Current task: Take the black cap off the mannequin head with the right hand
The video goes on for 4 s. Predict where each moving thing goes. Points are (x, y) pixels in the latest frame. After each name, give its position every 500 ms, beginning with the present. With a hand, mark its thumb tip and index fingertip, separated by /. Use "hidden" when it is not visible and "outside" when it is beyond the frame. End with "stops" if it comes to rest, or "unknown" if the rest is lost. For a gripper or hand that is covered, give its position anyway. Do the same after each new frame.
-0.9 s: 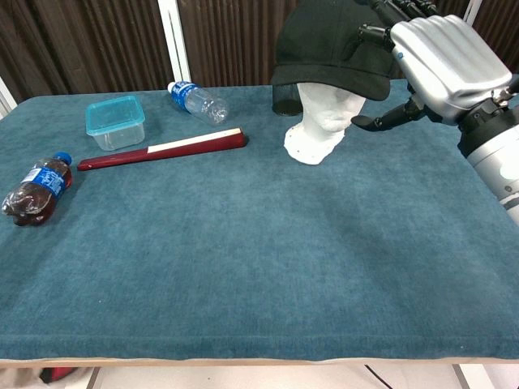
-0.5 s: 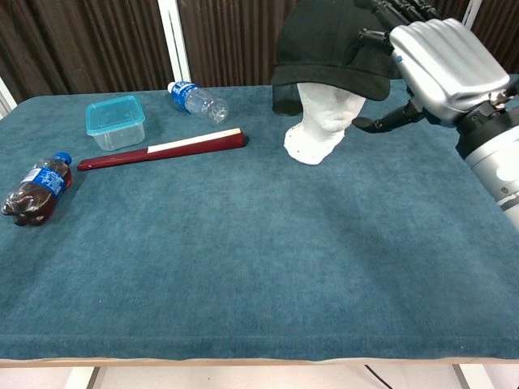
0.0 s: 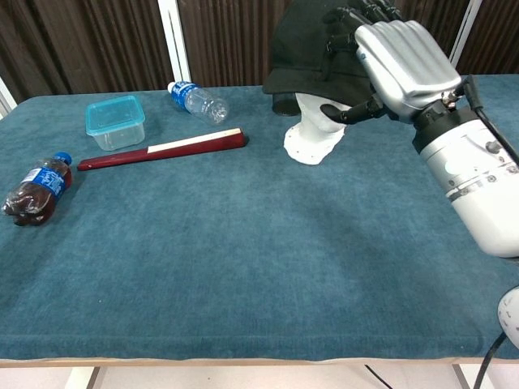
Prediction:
black baseball cap: (325, 50) (330, 36) (331, 18) (350, 4) hidden hidden (483, 115) (476, 147) (483, 176)
right robot hand: (321, 108)/(324, 78) (326, 78)/(345, 73) (326, 56)/(355, 60) (342, 12)/(370, 13) outside outside (516, 146)/(513, 123) (503, 198)/(513, 178) outside

